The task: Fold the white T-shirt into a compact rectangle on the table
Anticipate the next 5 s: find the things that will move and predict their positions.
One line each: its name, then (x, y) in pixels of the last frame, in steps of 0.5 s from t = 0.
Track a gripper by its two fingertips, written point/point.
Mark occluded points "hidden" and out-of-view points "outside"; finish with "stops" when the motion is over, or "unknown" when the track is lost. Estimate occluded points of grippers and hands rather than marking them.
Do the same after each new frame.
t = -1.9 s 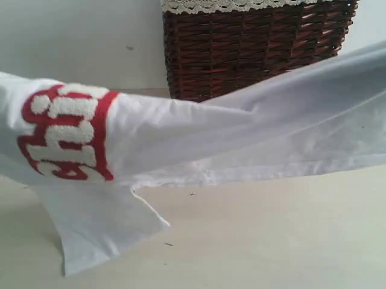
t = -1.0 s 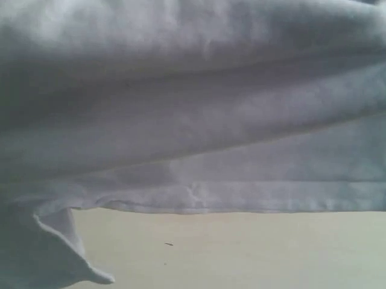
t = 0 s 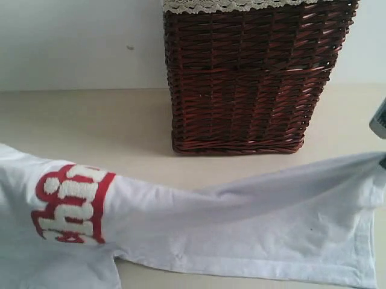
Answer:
white T-shirt with red lettering: (175, 223) (169, 207) (168, 200) (172, 207) (176, 214) (178, 221) (178, 226) (182, 230) (187, 238) (187, 238) (188, 234)
robot's left gripper: outside outside (7, 158)/(7, 158) (54, 279)/(55, 279) outside outside (81, 223)/(82, 223) (62, 199)/(62, 199) (61, 207)/(61, 207) (67, 197)/(68, 198) (54, 211)/(55, 211)
robot's right gripper: (382, 165)/(385, 161) (353, 125)/(373, 106) (371, 101)/(373, 100) (367, 110)/(367, 110) (369, 102)/(370, 102) (358, 125)/(358, 125) (323, 189)/(324, 189) (350, 254)/(351, 254) (383, 257)/(383, 257) (349, 200)/(349, 200) (338, 207)/(339, 207)

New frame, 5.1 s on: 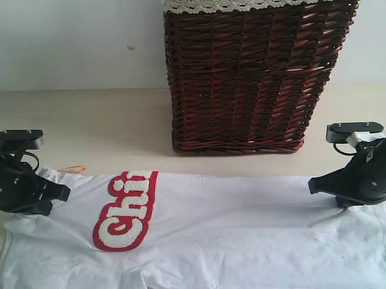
robot's left gripper: (48, 212)/(48, 212) (43, 213)/(43, 213) (32, 205)/(33, 205) (30, 225)/(30, 225) (34, 211)/(34, 211) (62, 234)/(63, 234) outside outside outside outside (103, 267)/(101, 275)
robot's right gripper: (340, 206)/(341, 206) (338, 195)/(338, 195) (346, 187)/(346, 187) (345, 189)/(345, 189) (353, 177)/(353, 177) (379, 108)/(380, 108) outside outside outside outside outside

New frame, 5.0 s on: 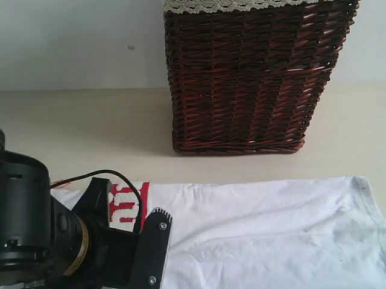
robot's left gripper: (103, 267)/(101, 275) (149, 222)/(142, 245) (104, 245)/(109, 267) (137, 272)/outside (161, 266)/(164, 273) (118, 233)/(131, 266) (134, 242)/(118, 282) (148, 237)/(130, 275) (131, 257)/(127, 264) (125, 233)/(119, 252) (119, 218)/(116, 240)

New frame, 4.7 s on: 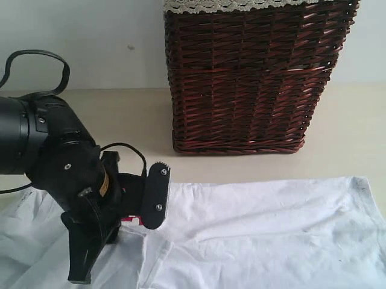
robot's left gripper: (116, 224)/(112, 244) (127, 201)/(127, 242) (97, 178)/(109, 203) (110, 255)/(111, 255) (133, 247)/(133, 248) outside (175, 279)/(175, 280) (135, 288)/(135, 288) (57, 206)/(84, 211) (0, 218)/(34, 215) (0, 218)/(32, 218)
robot's right gripper: outside outside outside outside outside outside outside outside outside outside (385, 97)/(385, 97)

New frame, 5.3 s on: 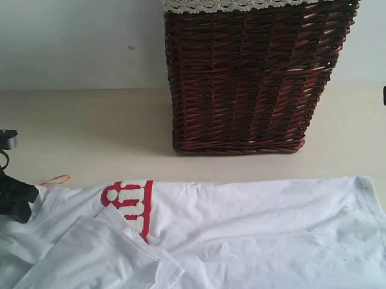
white T-shirt with red lettering: (193, 237) (193, 237) (196, 237) (157, 237) (108, 234) (164, 227) (210, 240) (218, 245) stops
robot's left gripper: outside/(30, 219) (17, 238)/(45, 238) (48, 249)/(56, 248) outside outside (152, 168)/(159, 167) (288, 212)/(346, 233) (250, 234)/(251, 235) outside outside outside
robot's right gripper: (384, 96)/(384, 96) (383, 96)/(384, 96) (383, 96)/(383, 96) (381, 97)/(381, 97) (378, 97)/(378, 97) (375, 99)/(375, 99) (367, 98)/(368, 98) (367, 100)/(367, 100) (367, 100)/(367, 100) (367, 99)/(368, 99) (369, 94)/(369, 94)

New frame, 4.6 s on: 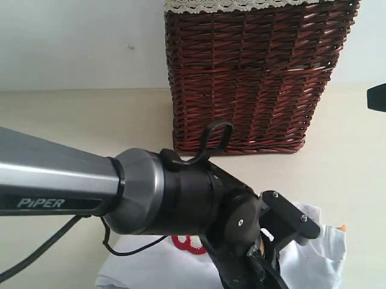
robot's left gripper: outside outside outside outside outside outside outside (199, 230)/(199, 230) (176, 208)/(177, 209) (134, 206)/(134, 206) (96, 158)/(96, 158)
robot's right gripper: (367, 99)/(368, 99) (369, 94)/(369, 94) (369, 95)/(369, 95) (369, 95)/(369, 95) (369, 94)/(369, 94) (369, 94)/(369, 94) (369, 94)/(369, 94) (369, 94)/(369, 94) (357, 113)/(357, 113) (325, 134)/(326, 134) (290, 244)/(290, 243)

